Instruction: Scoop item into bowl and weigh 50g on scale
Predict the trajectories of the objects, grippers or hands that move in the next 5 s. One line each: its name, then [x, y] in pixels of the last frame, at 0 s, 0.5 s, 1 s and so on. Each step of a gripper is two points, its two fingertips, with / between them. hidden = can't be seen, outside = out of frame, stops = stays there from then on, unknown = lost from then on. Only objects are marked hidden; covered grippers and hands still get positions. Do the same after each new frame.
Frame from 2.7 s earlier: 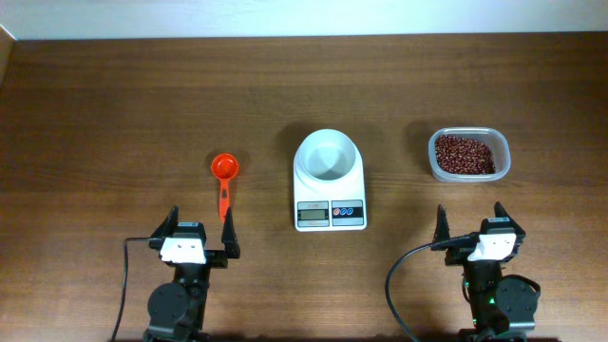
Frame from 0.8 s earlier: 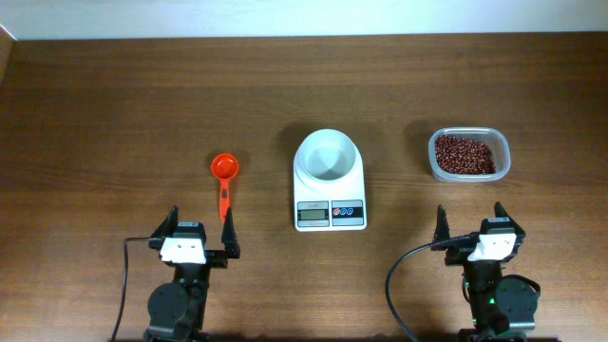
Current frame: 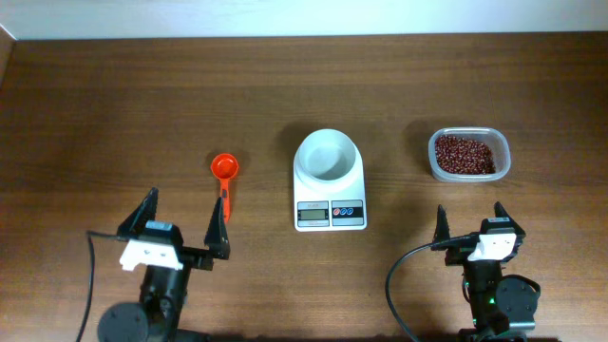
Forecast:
robot's left gripper: [157, 188]/[218, 196] [191, 157]/[244, 169] [204, 136]/[248, 146] [218, 157]/[253, 164] [215, 173]/[250, 175] [215, 183]/[243, 183] [216, 189]/[237, 188] [217, 195]/[237, 193] [224, 196]/[237, 195] [215, 168]/[228, 167] [224, 162]/[224, 162]

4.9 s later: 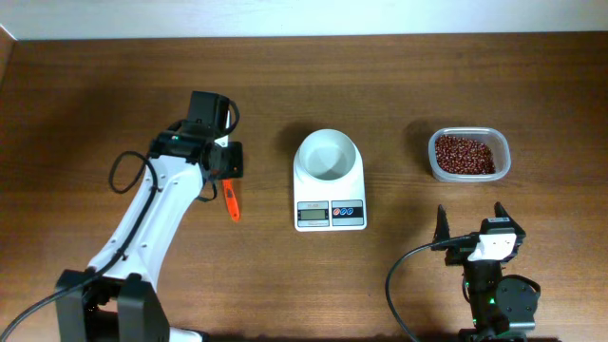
orange measuring scoop: [226, 179] [226, 179] [226, 179] [226, 179] [226, 179] [226, 179] [226, 178] [224, 177] [226, 176] [237, 167] [250, 156]
robot's left gripper: [224, 165]/[224, 165] [227, 160]/[227, 160] [222, 162]/[222, 162] [222, 160]/[222, 160] [229, 177]/[229, 177] [217, 182]/[239, 175] [219, 187]/[236, 183] [222, 187]/[232, 184] [223, 192]/[230, 191] [248, 166]/[252, 162] [253, 166]/[256, 162]
robot's right gripper: [442, 207]/[494, 204] [442, 207]/[494, 204] [442, 207]/[494, 204] [442, 207]/[494, 204] [443, 207]/[495, 204] [444, 207]/[495, 204] [444, 207]/[495, 204] [444, 207]/[495, 204] [444, 207]/[495, 204] [441, 208]/[492, 204] [430, 211]/[481, 201]

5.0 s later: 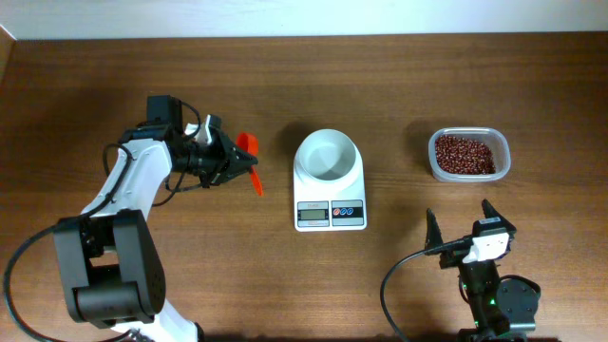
orange measuring scoop: [249, 156] [258, 154] [261, 153] [265, 150] [283, 151] [288, 152] [287, 151] [310, 143] [380, 118] [417, 131] [451, 146]
robot's left gripper: [253, 166]/[256, 161] [261, 164]/[263, 159] [267, 164]/[268, 158] [263, 157]/[265, 152] [287, 163]/[288, 157] [293, 165]/[295, 160] [294, 165]/[296, 159] [289, 172]/[296, 150] [278, 174]/[294, 142] [276, 169]/[294, 145] [274, 169]/[294, 145]
robot's right gripper: [431, 210]/[481, 201] [446, 199]/[498, 194] [384, 165]/[403, 163] [299, 170]/[324, 165] [261, 183]/[287, 178] [284, 168]/[294, 168] [288, 167]/[292, 167] [300, 170]/[301, 170] [387, 127]/[388, 127] [477, 140]/[477, 140] [474, 147]/[474, 147]

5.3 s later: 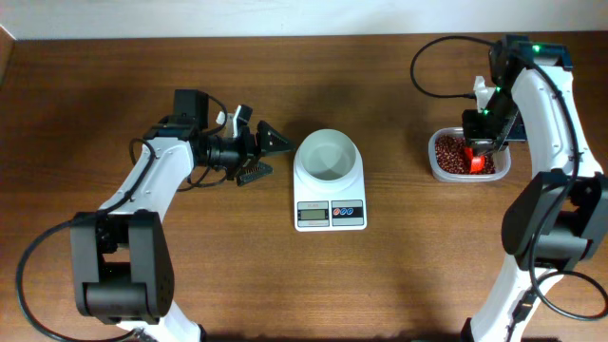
robot's left gripper: [273, 169]/[293, 146] [273, 169]/[293, 146] [271, 169]/[292, 146] [271, 169]/[292, 146] [271, 169]/[292, 146] [269, 169]/[291, 146] [269, 169]/[291, 146] [268, 169]/[291, 146] [268, 169]/[291, 146] [269, 168]/[290, 148] [259, 151]/[259, 151]
robot's right gripper: [477, 153]/[477, 153] [462, 149]/[492, 149] [463, 149]/[491, 151] [469, 150]/[479, 151] [469, 151]/[479, 152] [468, 155]/[483, 156] [466, 155]/[483, 156] [467, 155]/[481, 157] [470, 152]/[480, 153] stops

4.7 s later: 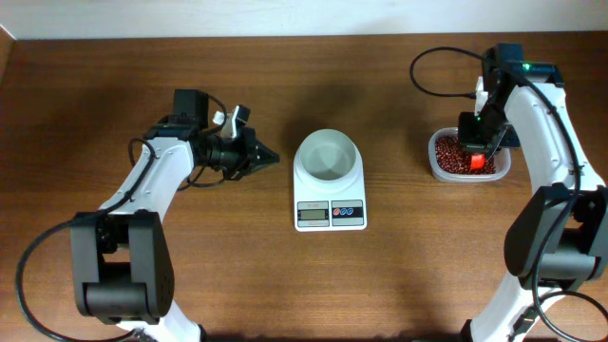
robot's left gripper: [278, 159]/[278, 159] [254, 151]/[254, 151] [290, 169]/[290, 169] [347, 192]/[347, 192] [354, 199]/[354, 199] [349, 196]/[349, 196] [347, 210]/[347, 210] [342, 208]/[342, 208] [337, 211]/[337, 211] stops
robot's right gripper: [474, 151]/[474, 151] [471, 151]/[478, 152] [472, 151]/[476, 151] [452, 149]/[496, 153] stops

